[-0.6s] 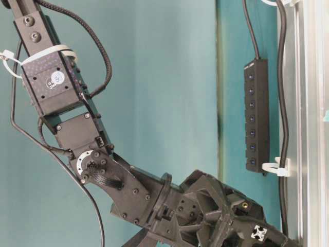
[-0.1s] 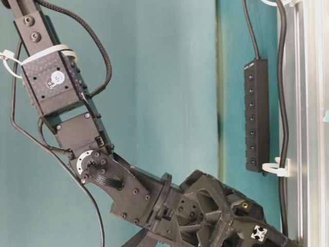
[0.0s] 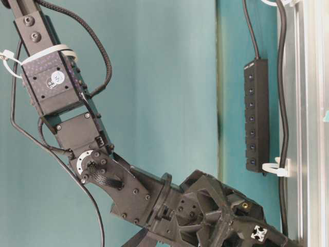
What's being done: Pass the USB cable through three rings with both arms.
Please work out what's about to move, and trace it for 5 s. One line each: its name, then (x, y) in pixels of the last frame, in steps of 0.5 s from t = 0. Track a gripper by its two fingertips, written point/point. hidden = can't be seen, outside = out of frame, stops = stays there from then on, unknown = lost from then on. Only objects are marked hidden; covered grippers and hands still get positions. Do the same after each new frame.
black robot gripper: outside outside outside outside outside outside outside outside (236, 192)/(232, 197) (215, 143)/(211, 148) (204, 100)/(189, 104)

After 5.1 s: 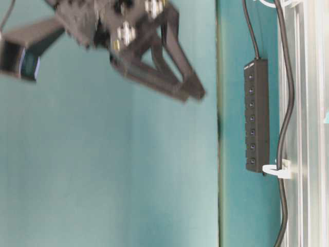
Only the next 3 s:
black robot gripper: (203, 95)/(186, 99) (206, 57)/(189, 67) (208, 27)/(192, 43) stops

